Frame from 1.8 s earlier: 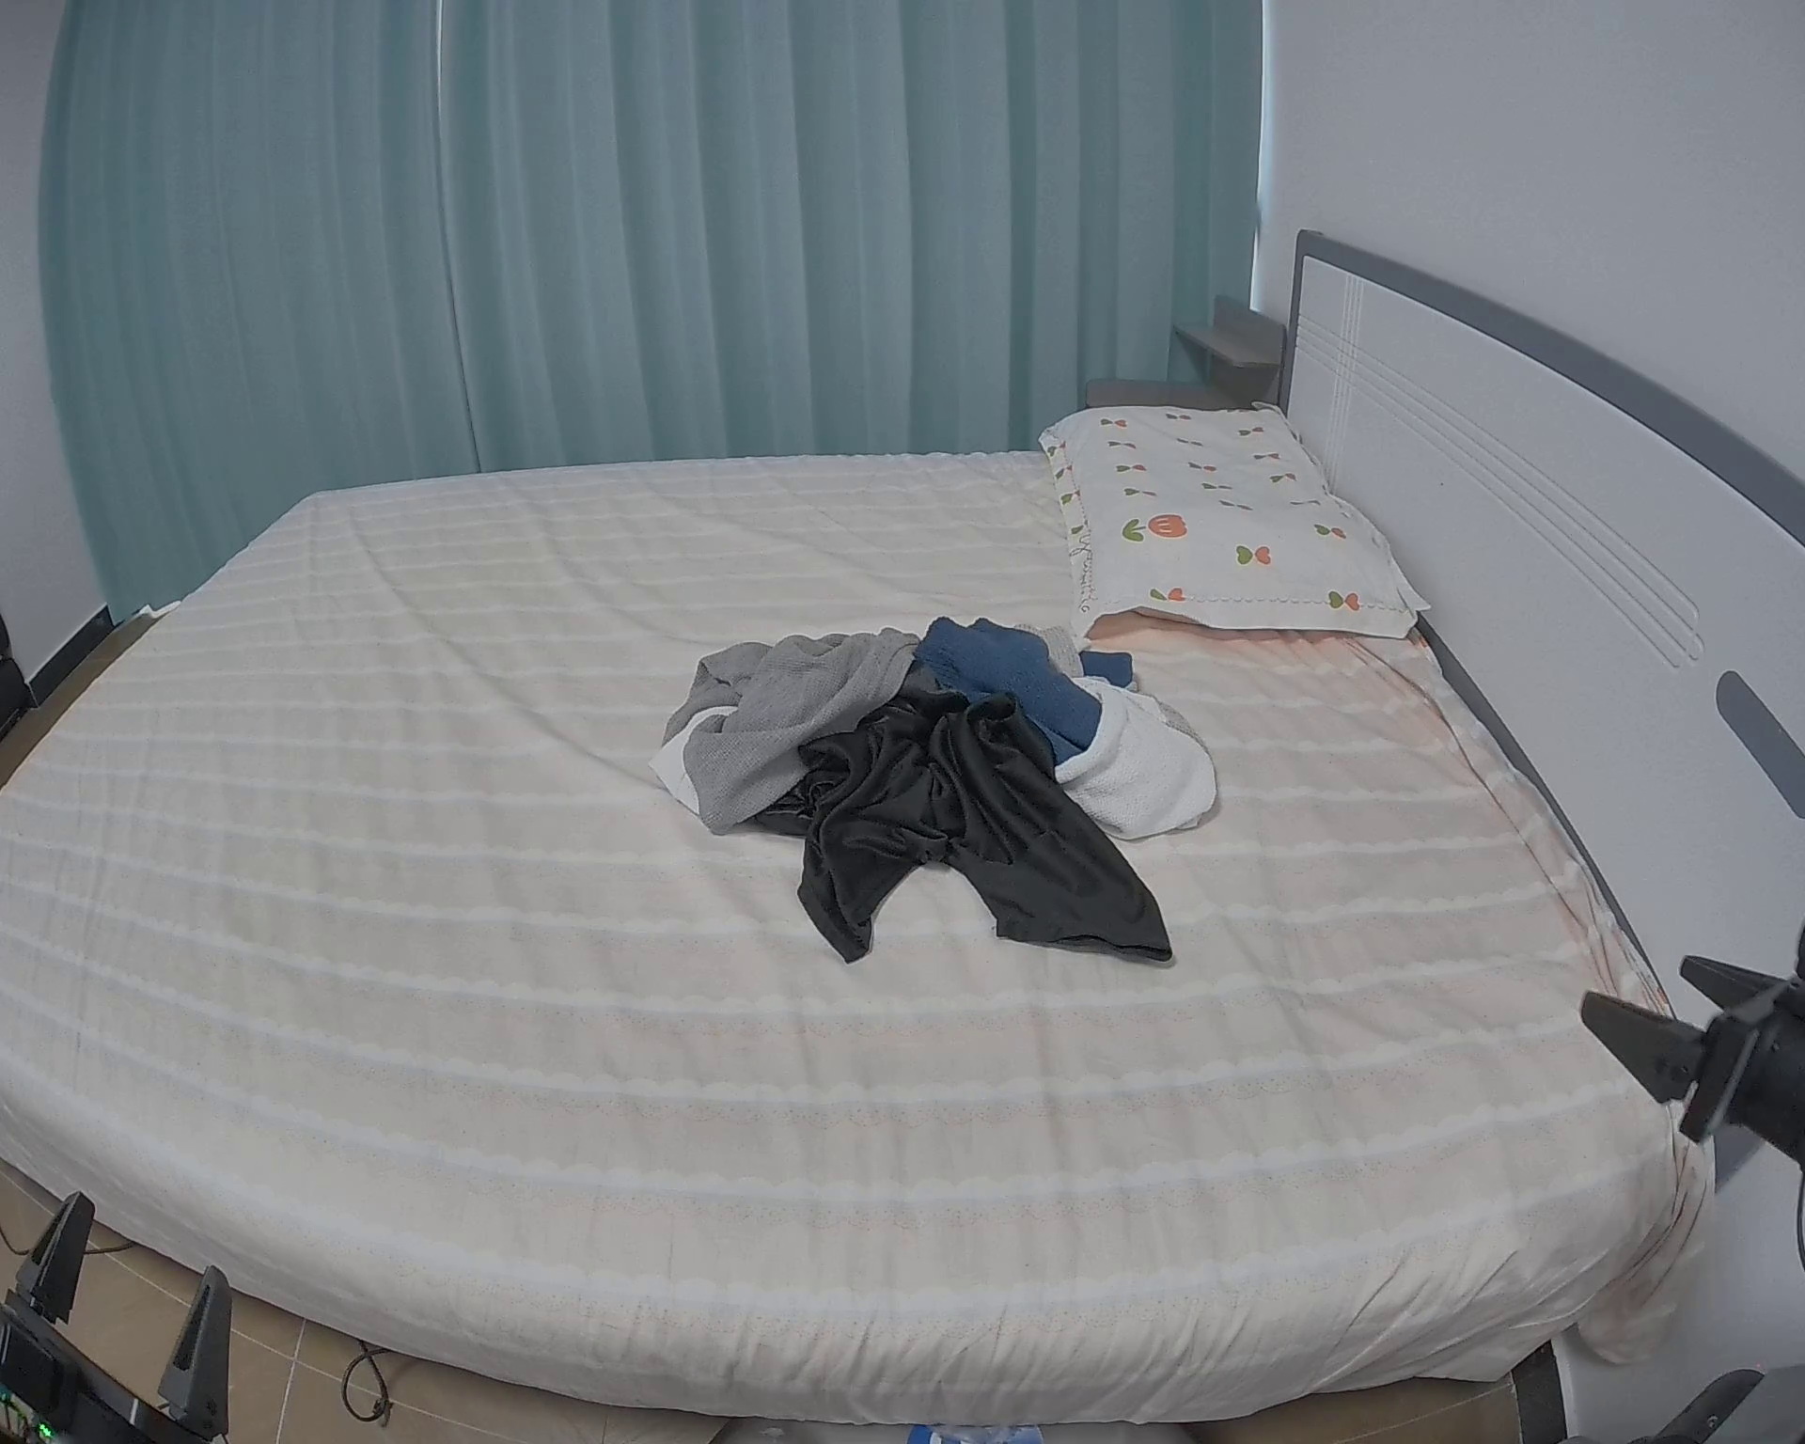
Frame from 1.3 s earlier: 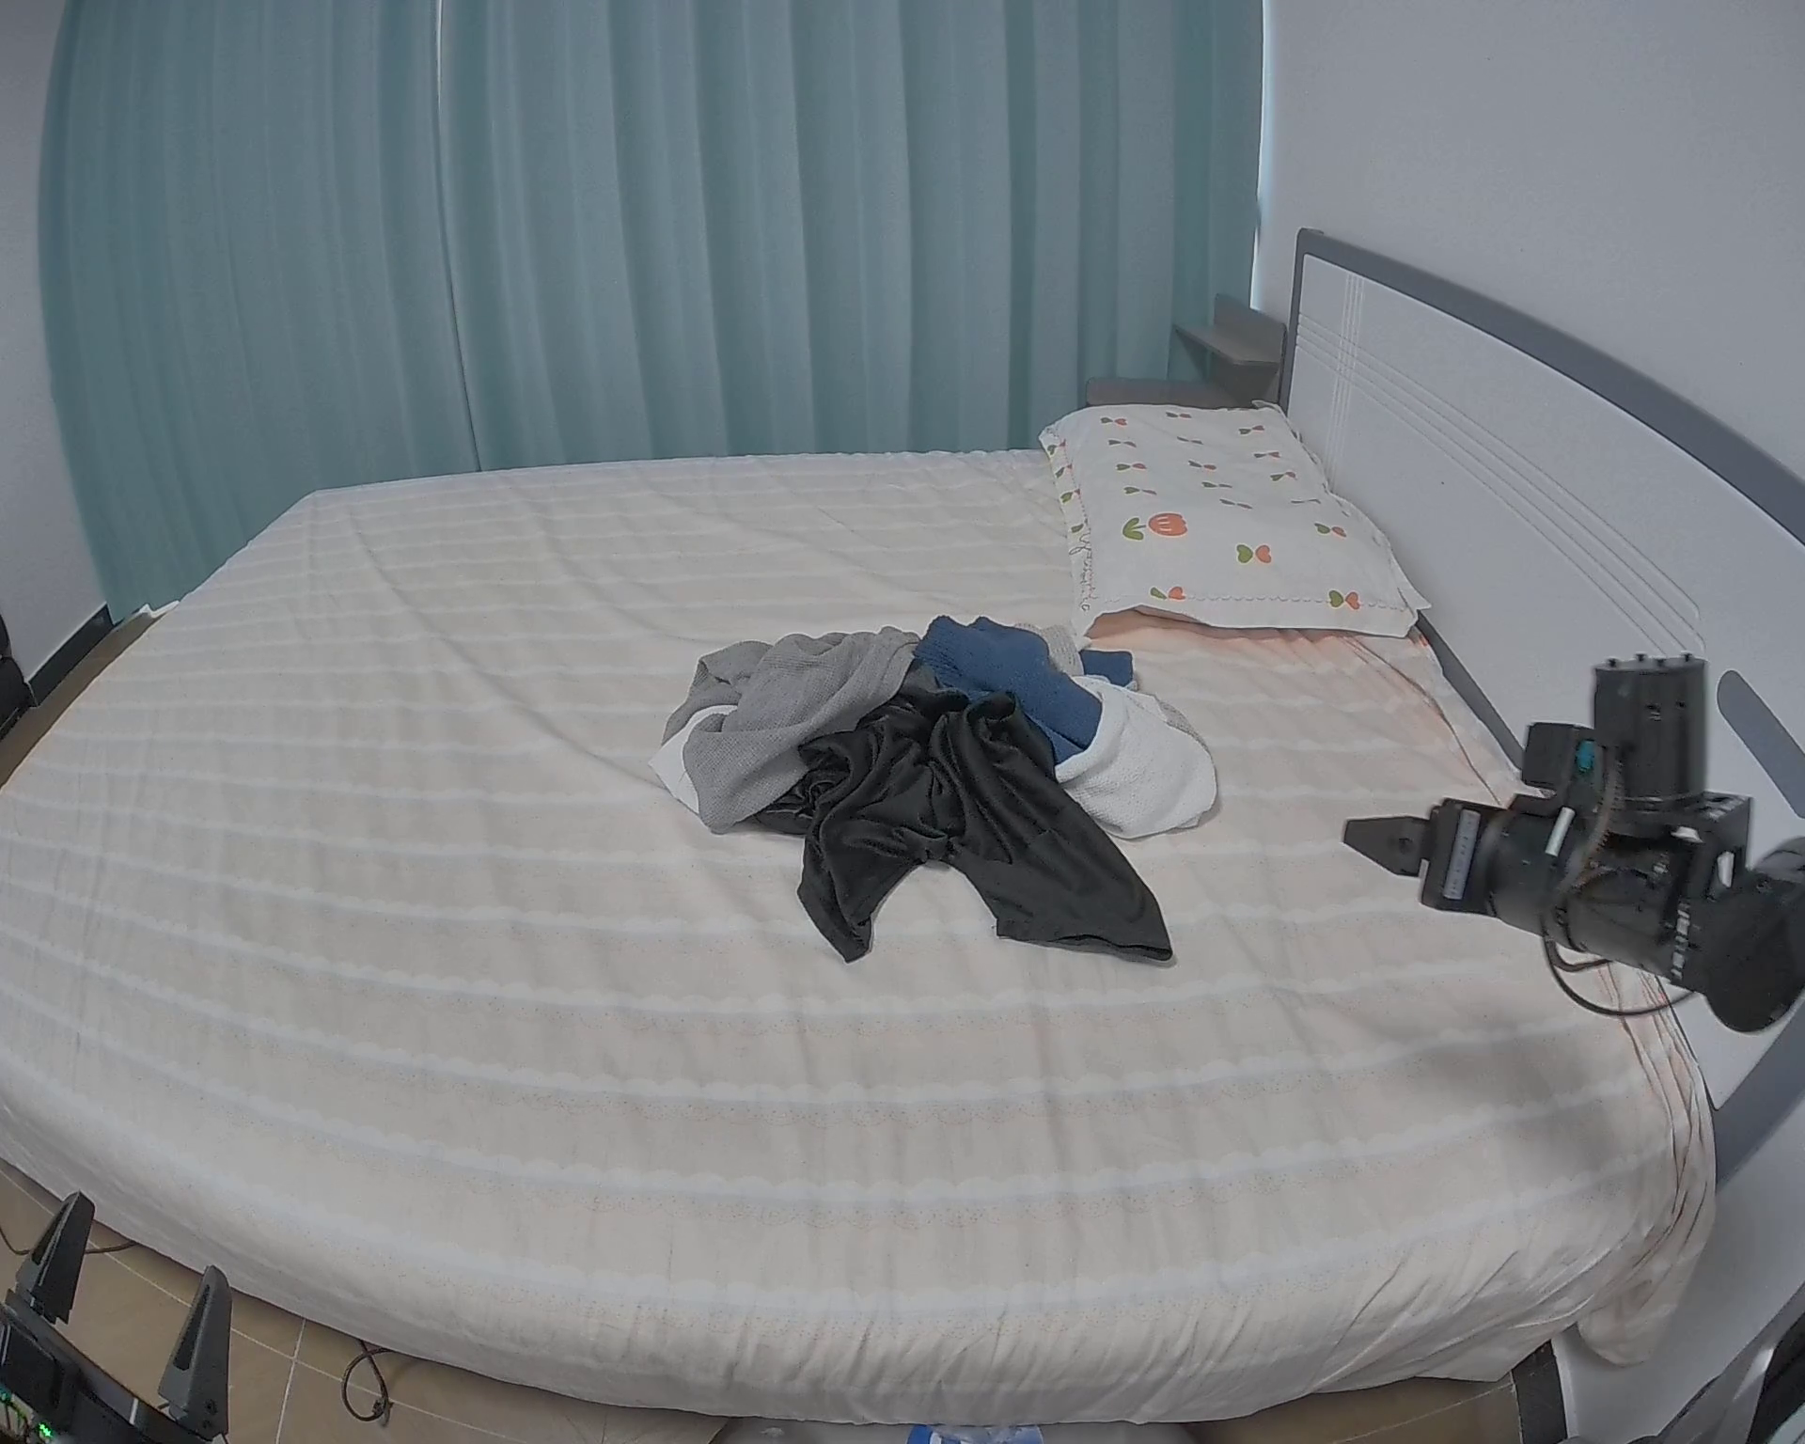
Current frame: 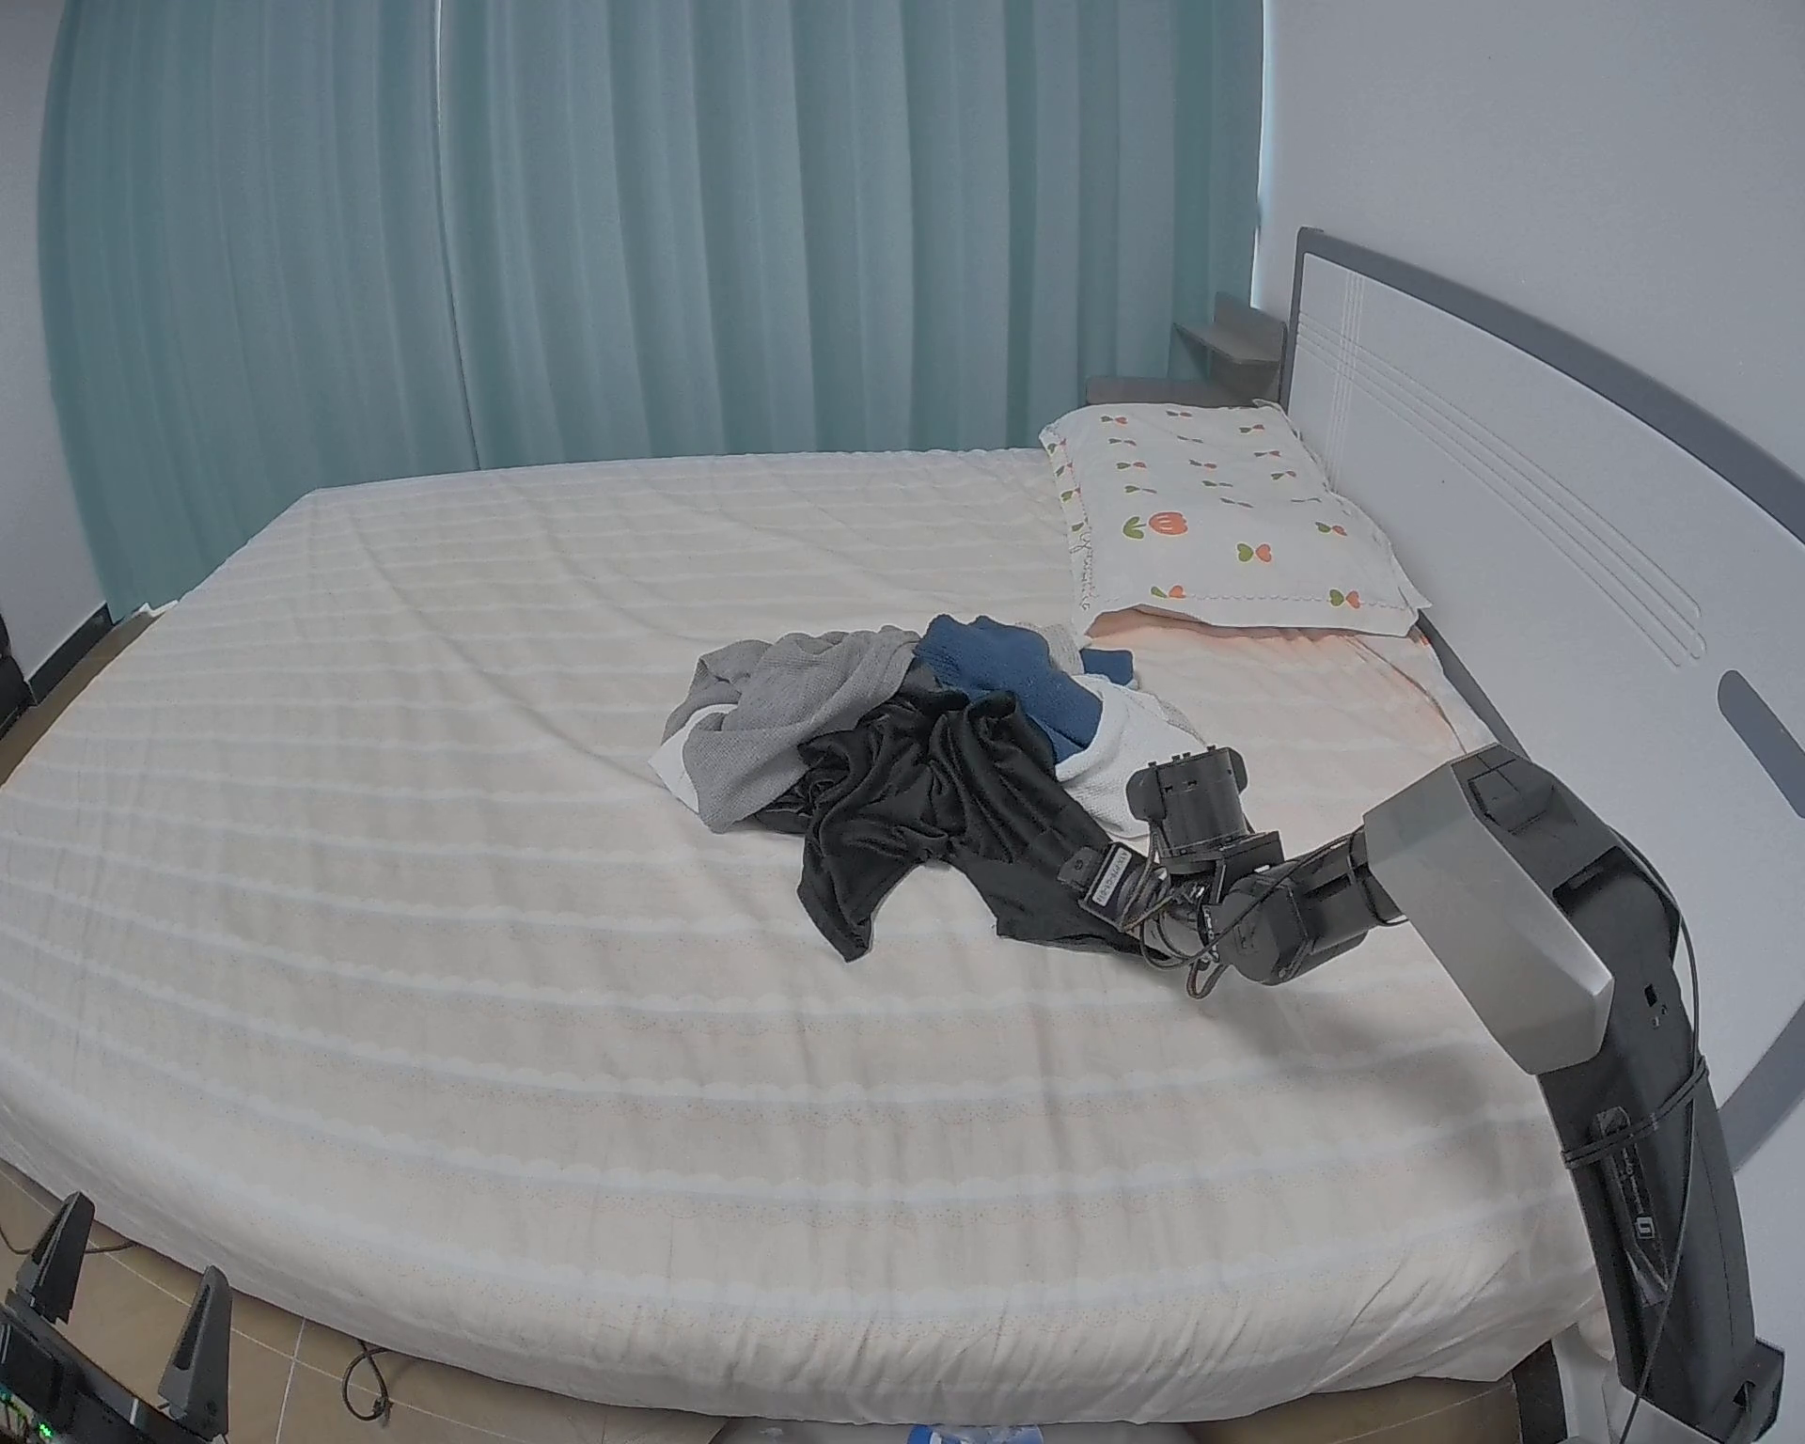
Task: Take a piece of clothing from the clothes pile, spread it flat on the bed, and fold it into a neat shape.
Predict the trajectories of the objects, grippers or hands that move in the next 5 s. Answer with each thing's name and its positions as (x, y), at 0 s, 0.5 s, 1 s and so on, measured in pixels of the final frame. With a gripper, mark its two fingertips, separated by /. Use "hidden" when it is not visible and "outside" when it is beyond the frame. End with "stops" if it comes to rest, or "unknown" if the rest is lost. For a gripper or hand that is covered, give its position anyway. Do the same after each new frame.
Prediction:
black T-shirt: (965, 824) (961, 825) (963, 832) (987, 845) (1028, 856) (1069, 868) (1097, 875) (1103, 876) (1116, 866) (1133, 853) (1136, 860)
robot's left gripper: (90, 1201)/(218, 1273) (90, 1201)/(218, 1273) (90, 1201)/(217, 1273) (89, 1200)/(218, 1274) (81, 1192)/(211, 1268) (43, 1035)/(153, 1107) (327, 987)/(459, 1030) (661, 981)/(811, 986) (805, 947)/(942, 950) (824, 902)/(907, 896) (839, 864)/(847, 862)
robot's right gripper: (1075, 861)/(1169, 917) (1103, 887)/(1122, 899) (1099, 921)/(1104, 925) (1152, 836)/(1155, 842) (1203, 622)/(1205, 630) (1219, 561)/(1221, 571) (1226, 562)/(1228, 571) (1242, 561)/(1245, 570) (1276, 536)/(1277, 544) (1326, 508)/(1328, 516) (1318, 550)/(1321, 558)

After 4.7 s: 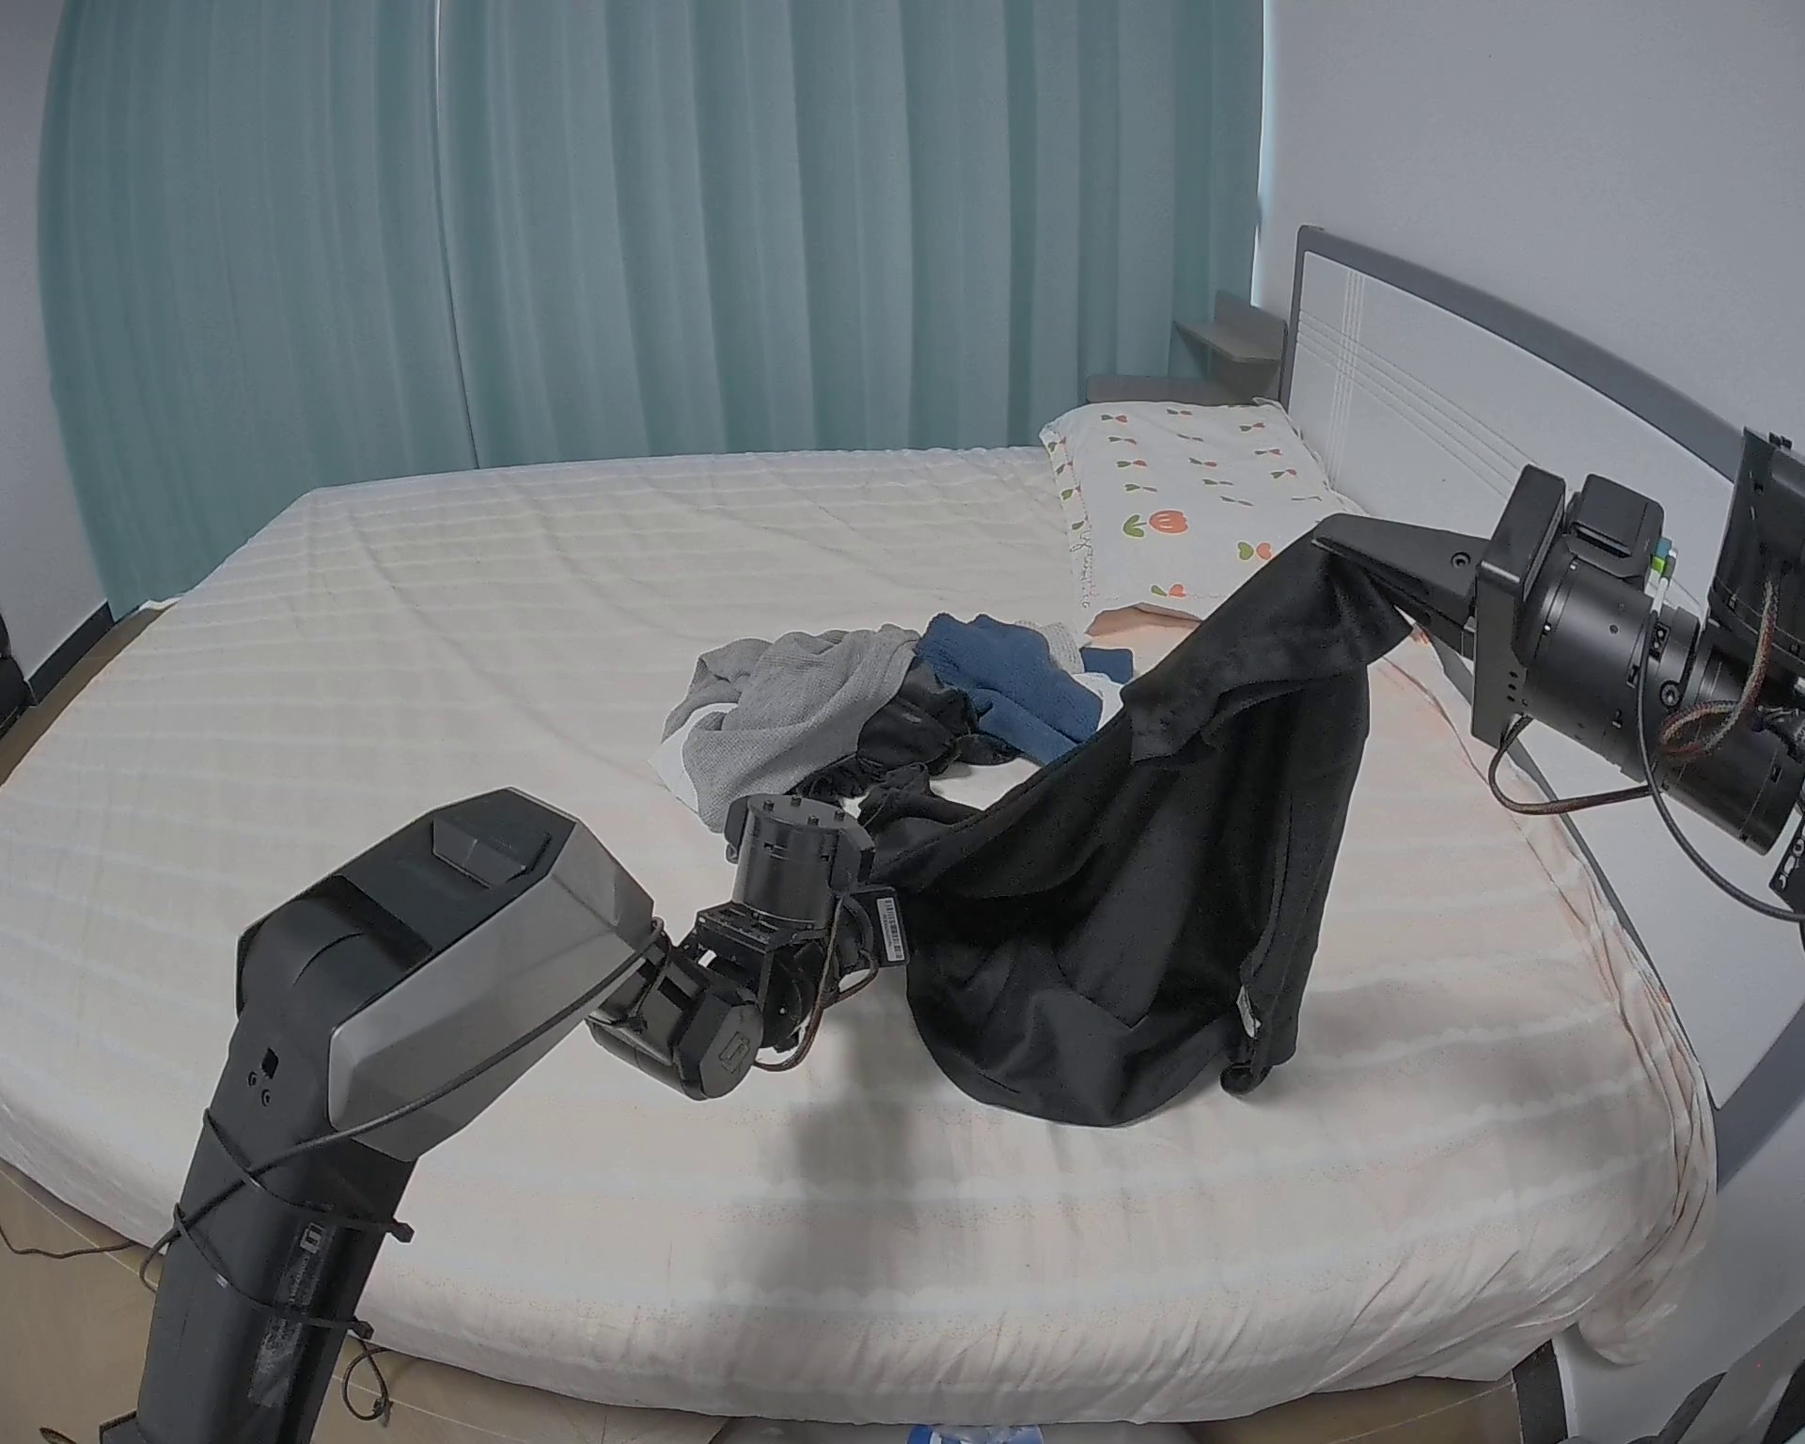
black T-shirt: (1139, 849) (1135, 842) (1107, 868) (1066, 936) (1057, 937) (1050, 925) (1065, 900) (1075, 894) (1086, 888) stops
robot's left gripper: (852, 901)/(862, 900) (826, 794)/(835, 791) (764, 655)/(773, 649) (797, 867)/(805, 862) (793, 902)/(800, 896) (751, 879)/(758, 873) (720, 826)/(726, 819) (703, 814)/(708, 808) (695, 805)/(701, 798) (680, 796)/(686, 789) (673, 776)/(679, 769)
robot's right gripper: (1336, 510)/(1337, 519) (1303, 540)/(1306, 547) (1340, 371)/(1344, 379) (1286, 677)/(1290, 683) (1291, 767)/(1294, 773) (1307, 733)/(1310, 739) (1320, 684)/(1323, 691) (1328, 673)/(1331, 680) (1330, 668)/(1333, 675) (1330, 668)/(1332, 675) (1361, 630)/(1363, 637)

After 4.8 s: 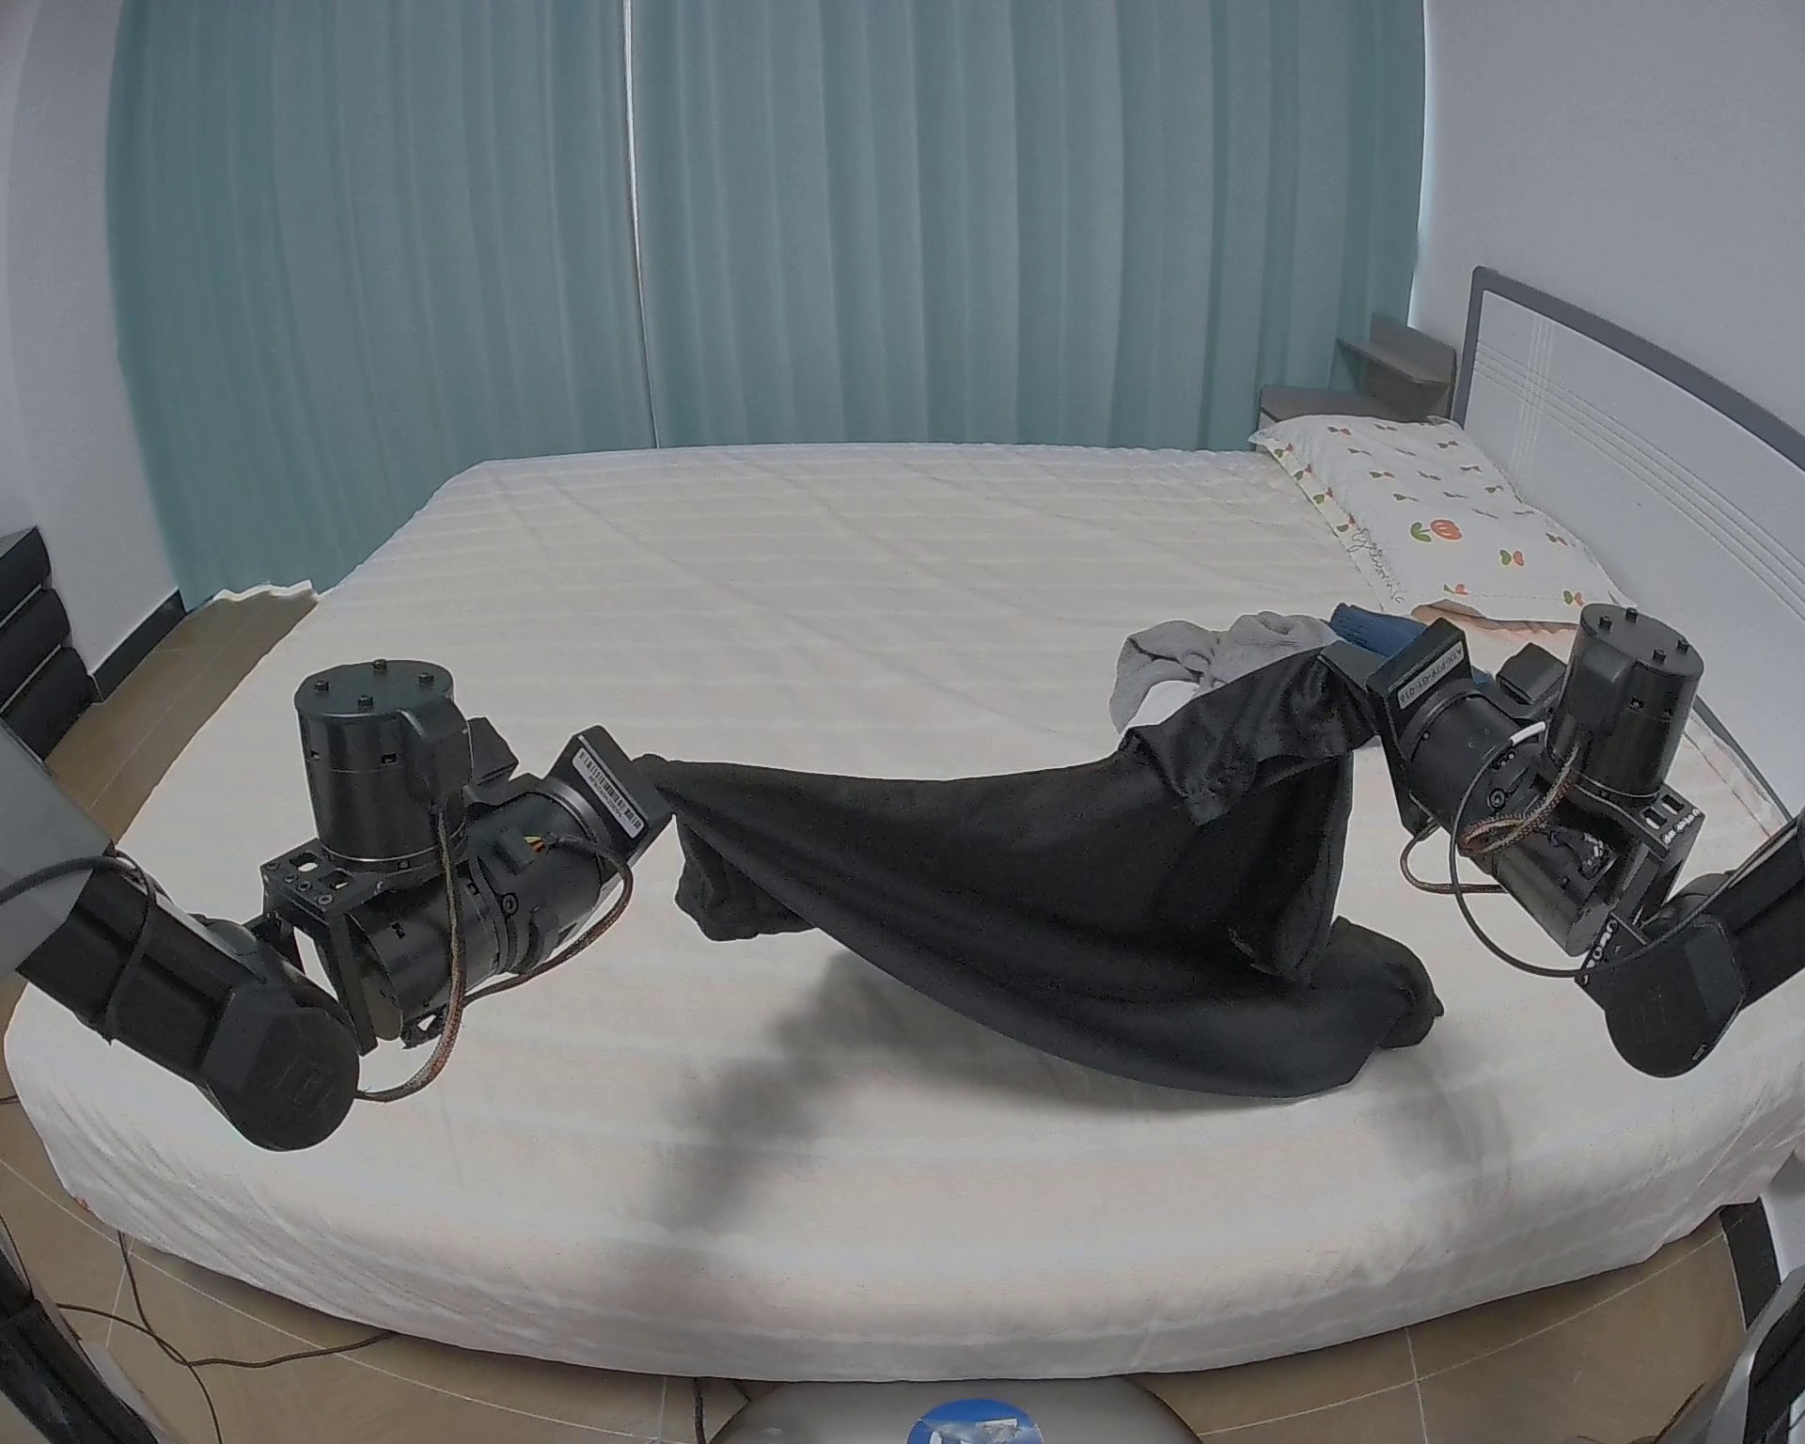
black T-shirt: (1080, 880) (1083, 871) (1103, 821) (1122, 770) (1142, 719) (1112, 834) (1077, 931) (1055, 1001) (1043, 1038) stops
robot's left gripper: (675, 786)/(681, 779) (676, 766)/(681, 759) (683, 787)/(689, 780) (636, 713)/(642, 704) (641, 520)/(647, 509) (737, 559)/(744, 552) (769, 661)/(775, 654) (792, 763)/(797, 757) (740, 841)/(820, 757) (649, 784)/(720, 696) (609, 830)/(681, 743)
robot's right gripper: (1340, 641)/(1342, 648) (1382, 626)/(1385, 633) (1450, 650)/(1452, 658) (1671, 474)/(1671, 484) (1727, 257)/(1729, 267) (1531, 368)/(1534, 375) (1401, 491)/(1404, 497) (1321, 640)/(1325, 645) (1269, 715)/(1334, 793) (1337, 702)/(1389, 791) (1375, 800)/(1423, 892)

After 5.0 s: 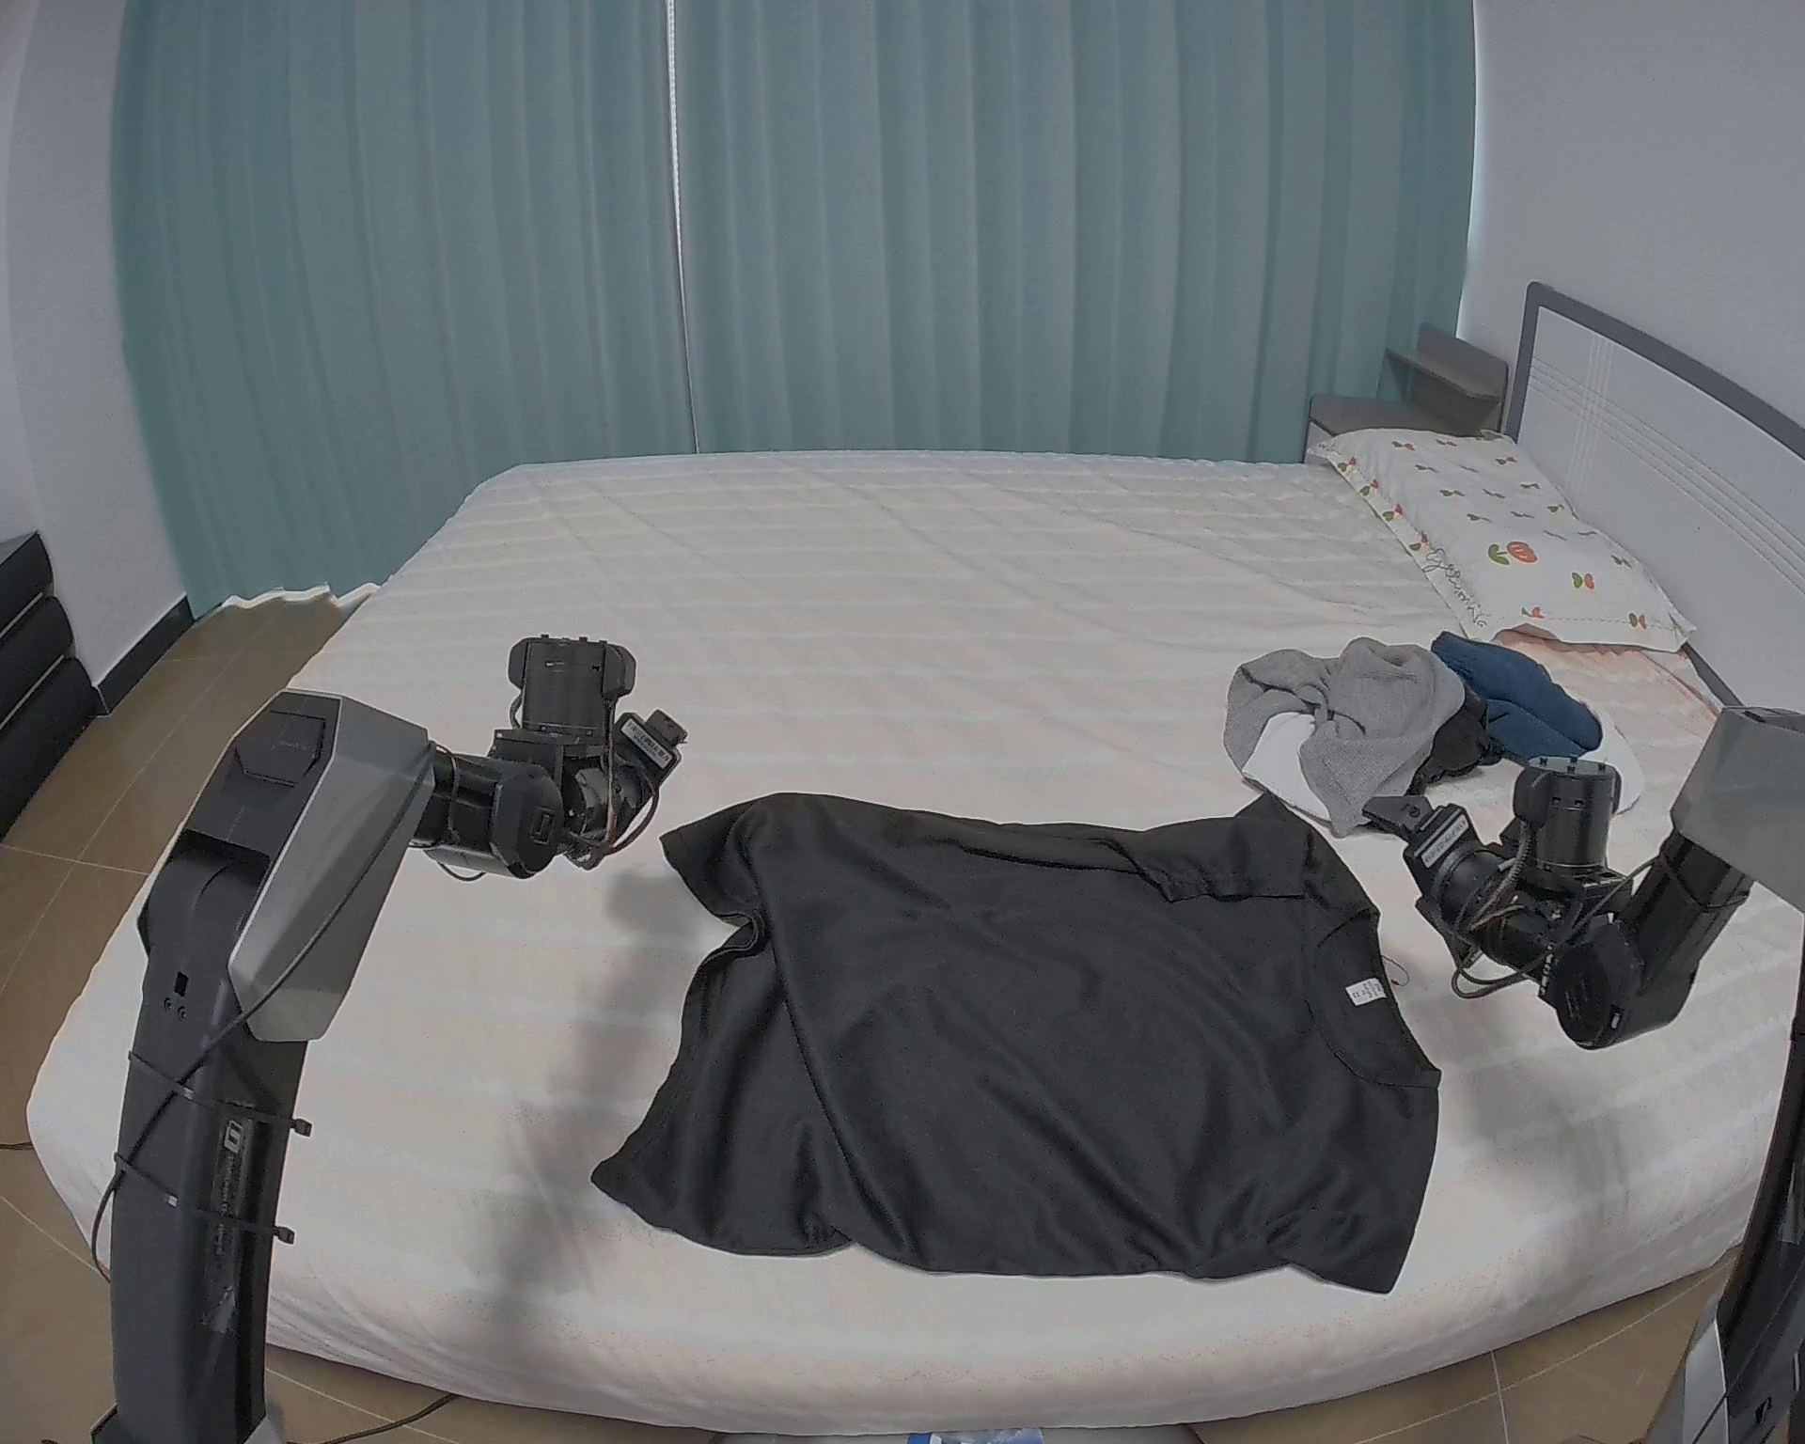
black T-shirt: (1035, 1041) (1035, 1041) (1035, 1004) (999, 1006) (952, 1014) (931, 1018) stops
robot's left gripper: (609, 830)/(681, 743) (606, 948)/(684, 857) (628, 1034)/(711, 940) (649, 1063)/(733, 966) (600, 1054)/(690, 965) (527, 1095)/(627, 1033) (519, 1131)/(621, 1076) (495, 1144)/(603, 1098) (491, 1150)/(601, 1105) (530, 1136)/(536, 1134) (520, 1151)/(527, 1149)
robot's right gripper: (1375, 800)/(1423, 892) (1423, 891)/(1469, 989) (1428, 996)/(1476, 1090) (1422, 1023)/(1474, 1110) (1392, 1062)/(1452, 1140) (1346, 1061)/(1409, 1132) (1334, 1097)/(1399, 1165) (1337, 1099)/(1402, 1167) (1340, 1101)/(1405, 1169) (1302, 1101)/(1376, 1163) (1288, 1079)/(1306, 1091)

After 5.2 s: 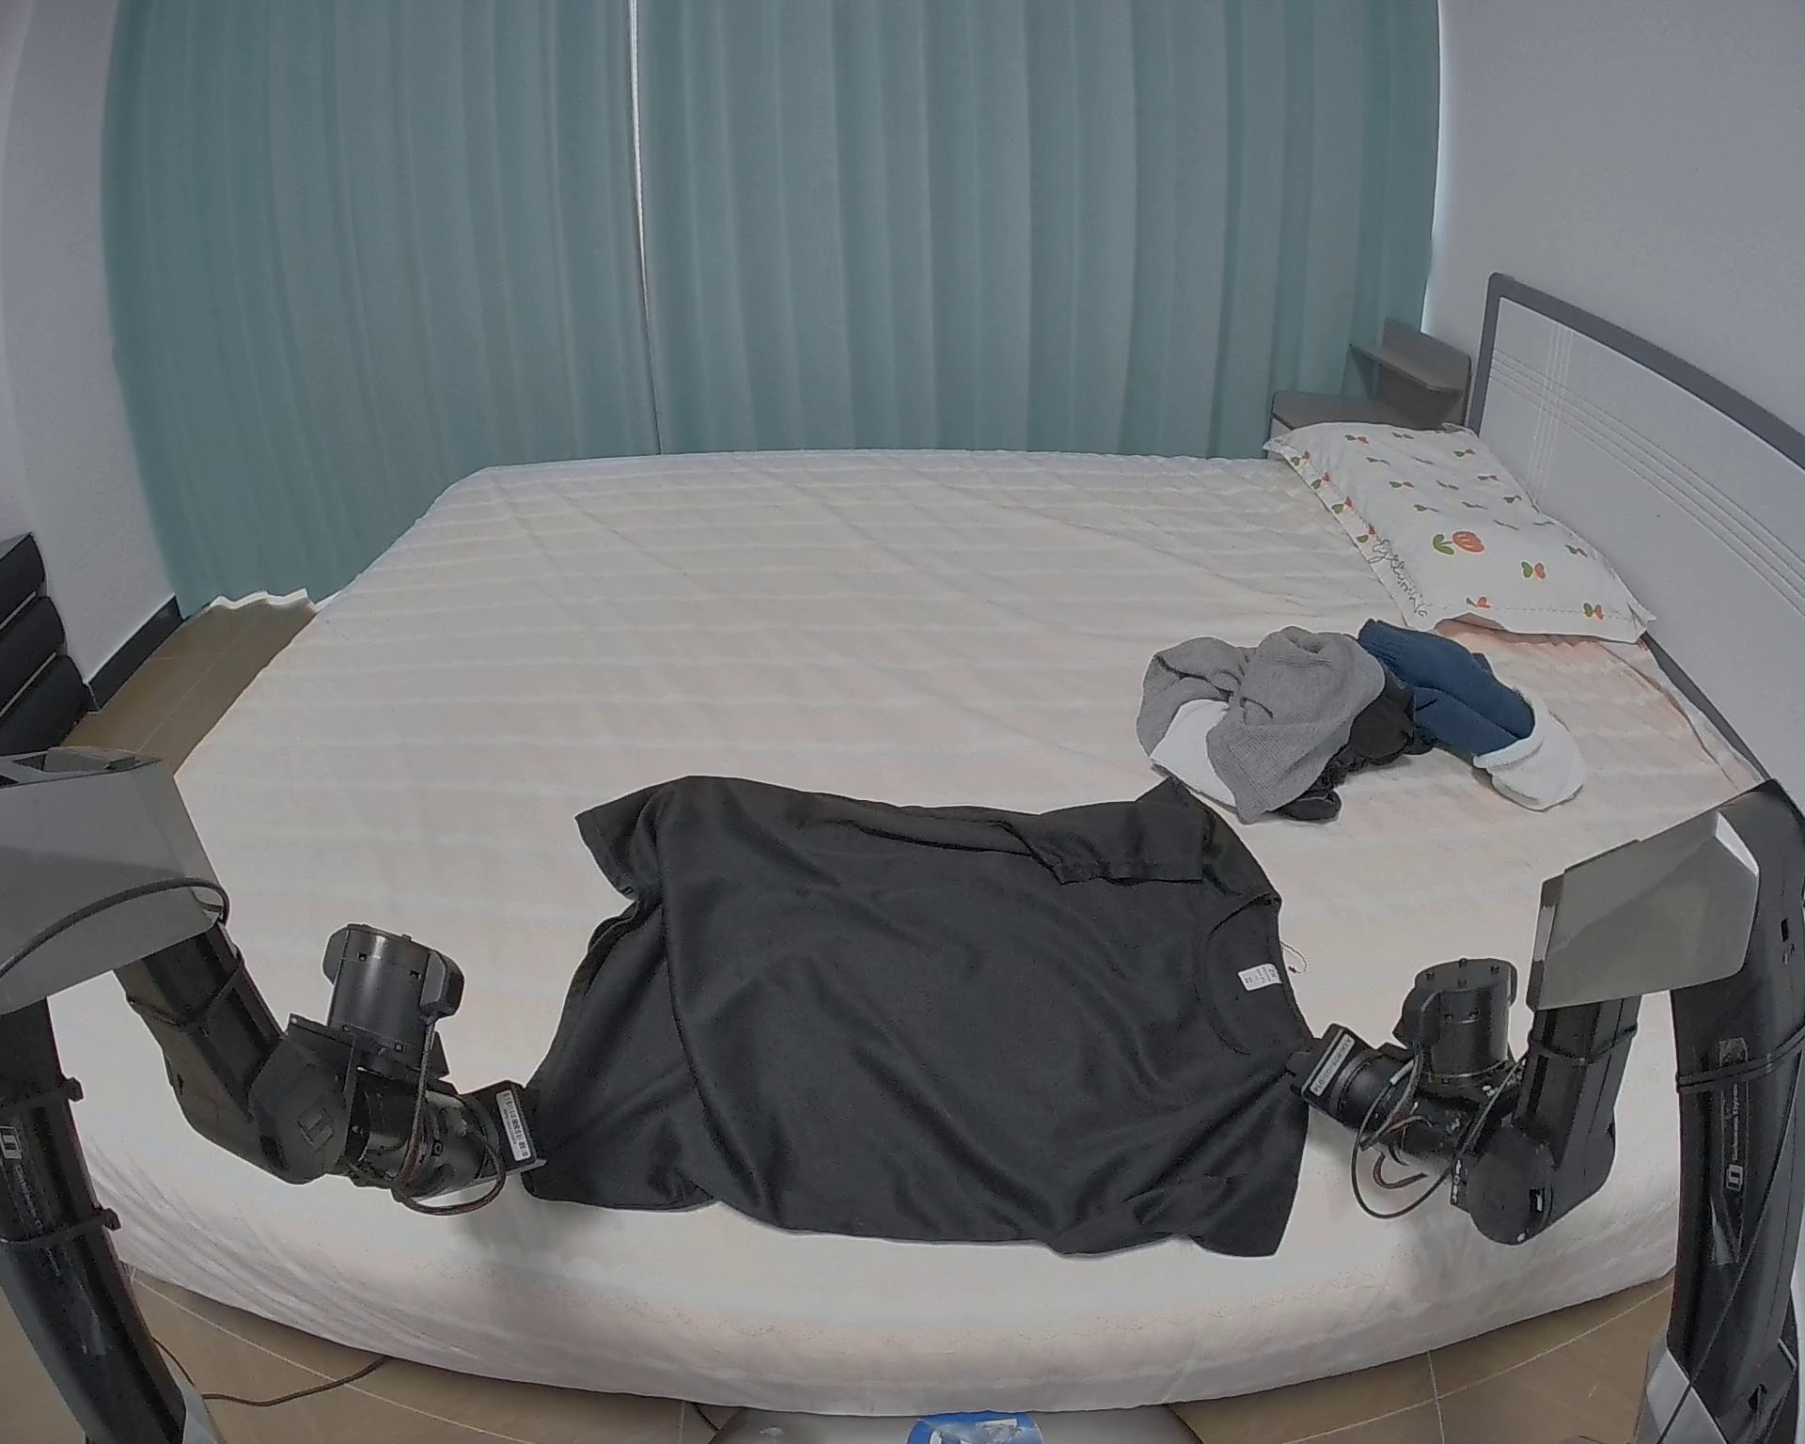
black T-shirt: (928, 1015) (917, 998) (911, 987) (911, 987) (911, 987) (911, 987) (918, 1001) (924, 1040) (927, 1060) (926, 1071) (922, 1074)
robot's left gripper: (518, 1155)/(524, 1153) (510, 1169)/(517, 1167) (510, 1166)/(517, 1164) (510, 1167)/(517, 1165) (512, 1170)/(519, 1168) (513, 1172)/(519, 1170) (503, 1182)/(510, 1180) (455, 1239)/(462, 1239) (435, 1271)/(443, 1273) (418, 1269)/(469, 1277) (411, 1204)/(539, 1189)
robot's right gripper: (1300, 1050)/(1304, 1053) (1291, 924)/(1295, 927) (1265, 875)/(1293, 902) (1292, 906)/(1358, 974) (1249, 1035)/(1325, 1092) (1206, 1086)/(1258, 1116) (1279, 1145)/(1284, 1147) (1327, 1214)/(1332, 1215) (1343, 1281)/(1348, 1281) (1325, 1274)/(1367, 1275) (1318, 1063)/(1384, 1144)

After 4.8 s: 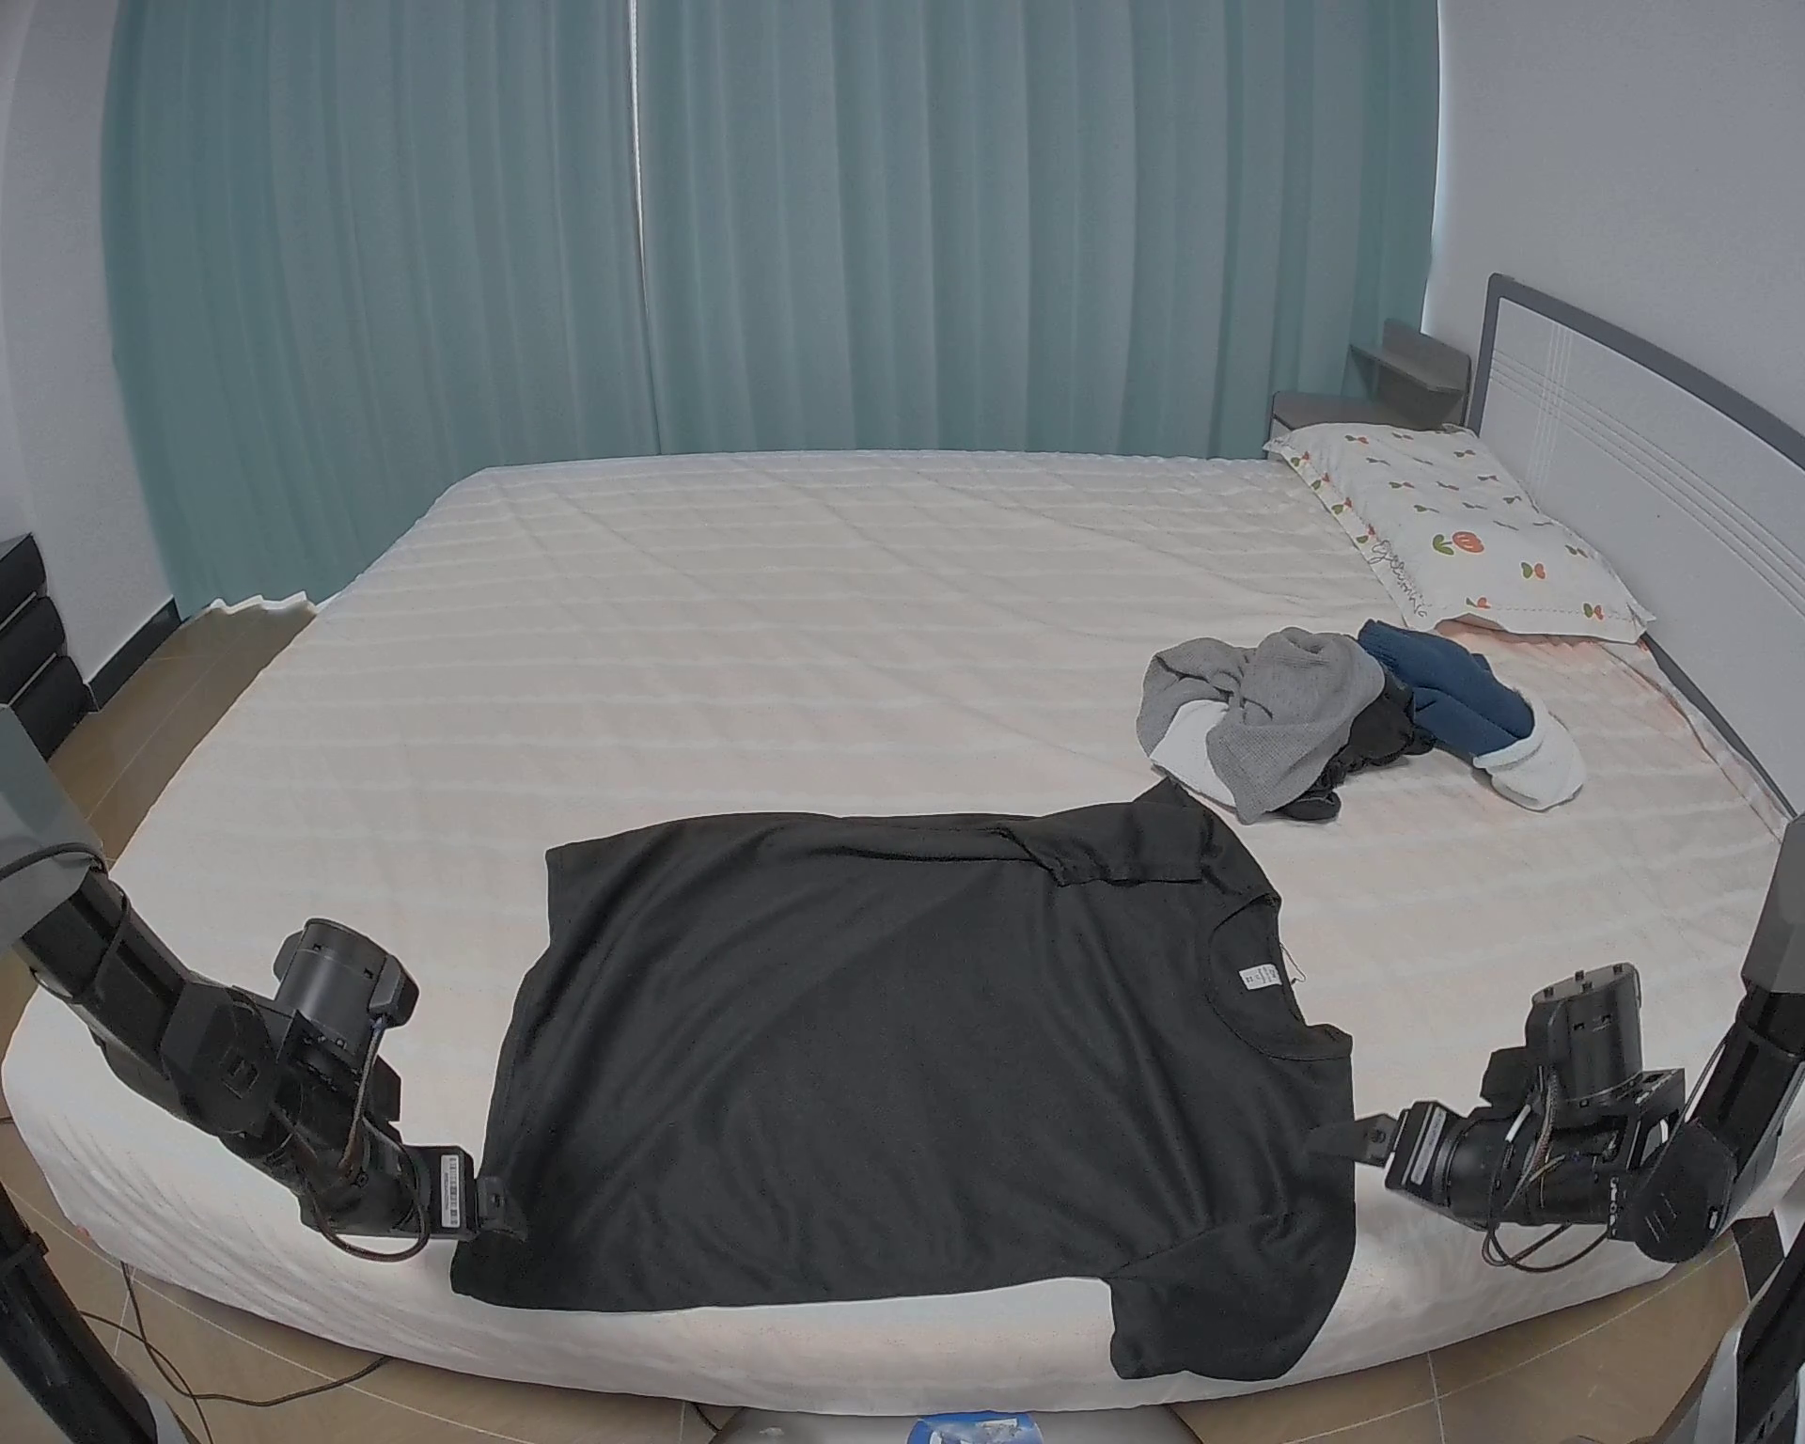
black T-shirt: (922, 1074) (922, 1074) (897, 1082) (887, 1116) (883, 1122) (883, 1118) stops
robot's left gripper: (385, 1227)/(517, 1234) (449, 1175)/(571, 1140) (466, 1161)/(587, 1118) (447, 1084)/(555, 1021) (463, 962)/(554, 883) (500, 890)/(579, 816) (487, 900)/(559, 827) (503, 909)/(570, 843) (501, 815)/(504, 811) (492, 822)/(495, 817) (480, 877)/(527, 789)
robot's right gripper: (1314, 1134)/(1404, 1176) (1328, 1021)/(1374, 1119) (1319, 1047)/(1368, 1143) (1306, 1054)/(1356, 1145) (1304, 1055)/(1346, 1148) (1307, 1060)/(1347, 1157) (1304, 1062)/(1343, 1158) (1302, 1079)/(1342, 1173) (1302, 1082)/(1342, 1175) (1301, 1080)/(1341, 1173) (1279, 998)/(1320, 1092)

